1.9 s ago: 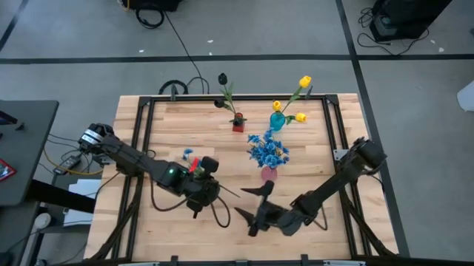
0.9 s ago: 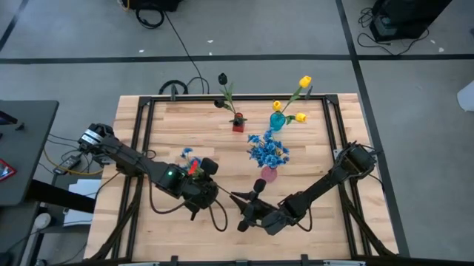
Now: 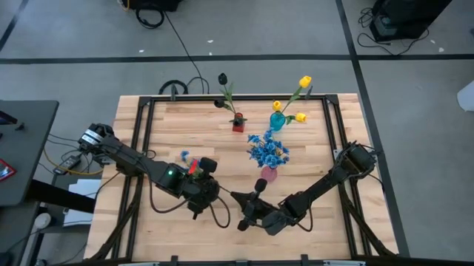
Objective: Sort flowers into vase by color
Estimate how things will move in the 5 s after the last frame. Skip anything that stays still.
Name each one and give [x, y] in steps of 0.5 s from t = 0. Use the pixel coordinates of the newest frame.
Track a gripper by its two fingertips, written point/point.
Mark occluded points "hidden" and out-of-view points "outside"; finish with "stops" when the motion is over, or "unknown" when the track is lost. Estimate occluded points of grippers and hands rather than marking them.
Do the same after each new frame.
blue flower bunch: [196, 167] [201, 155] [200, 149] [198, 145] [196, 144] [193, 143] [190, 141] [191, 147] [204, 168] [222, 185] [214, 185]
robot's left gripper: [217, 182]/[216, 184] [226, 200]/[226, 207] [228, 189]/[228, 194] [221, 163]/[221, 165] [222, 164]/[222, 166] [222, 162]/[222, 163] [221, 161]/[221, 162] [222, 165]/[222, 165] [230, 185]/[230, 186] [236, 189]/[236, 190] [234, 188]/[233, 190]
robot's right gripper: [232, 192]/[232, 192] [235, 182]/[235, 182] [238, 177]/[238, 177] [233, 173]/[233, 173] [232, 172]/[232, 172] [228, 173]/[229, 172] [228, 174]/[228, 173] [228, 180]/[237, 169] [251, 195]/[263, 181] [242, 228]/[246, 213] [258, 211]/[263, 198]

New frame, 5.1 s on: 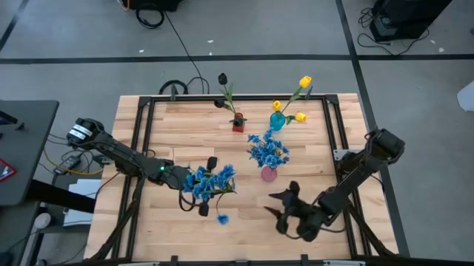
blue flower bunch: [212, 185] [214, 176] [216, 167] [216, 165] [221, 174] [230, 189] [234, 187] [244, 186] [249, 182] [248, 173] [250, 166]
pink vase with blue flowers: [268, 156] [268, 156] [268, 156] [265, 154] [261, 152] [249, 153] [243, 156] [243, 157] [243, 155] [244, 154] [246, 152]
robot's left gripper: [234, 189]/[234, 190] [236, 180]/[236, 181] [239, 169]/[239, 170] [240, 169]/[240, 170] [245, 177]/[245, 178] [247, 183]/[247, 184] [250, 173]/[250, 174] [254, 171]/[254, 172] [252, 165]/[253, 166] stops
robot's right gripper: [264, 207]/[269, 196] [278, 183]/[284, 172] [274, 182]/[283, 168] [266, 178]/[272, 164] [259, 175]/[265, 162] [249, 175]/[255, 163] [242, 177]/[248, 165] stops

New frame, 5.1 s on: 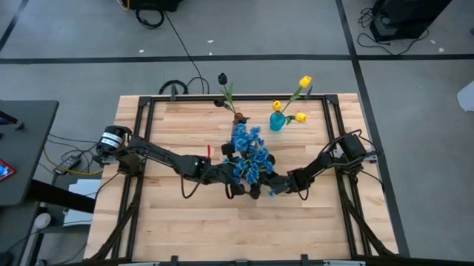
blue flower bunch: [251, 165] [251, 160] [251, 159] [250, 157] [249, 156] [247, 154] [246, 156] stops
robot's left gripper: [250, 162]/[251, 163] [250, 161]/[251, 167] [252, 160]/[253, 166] [252, 163]/[252, 163] [250, 162]/[250, 163] [247, 160]/[248, 169] [237, 164]/[238, 174] [225, 167]/[227, 177] [211, 165]/[213, 175] [198, 155]/[200, 165] [183, 142]/[186, 152]
robot's right gripper: [242, 177]/[248, 165] [242, 177]/[248, 165] [242, 177]/[248, 165] [242, 177]/[248, 165] [242, 177]/[248, 165] [242, 177]/[248, 165] [242, 177]/[248, 165] [242, 177]/[248, 165] [241, 178]/[249, 164] [256, 180]/[261, 163] [274, 166]/[275, 150]

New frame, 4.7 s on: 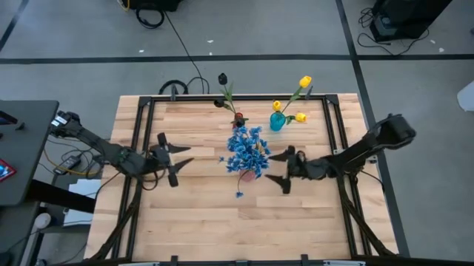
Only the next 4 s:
robot's left gripper: [192, 149]/[194, 159] [179, 139]/[182, 149] [173, 138]/[176, 147] [170, 136]/[172, 145] [174, 139]/[176, 146] [176, 173]/[173, 180] [179, 170]/[176, 177] stops
robot's right gripper: [264, 176]/[267, 159] [277, 161]/[278, 146] [289, 152]/[290, 137] [301, 147]/[302, 132] [300, 141]/[303, 126] stops

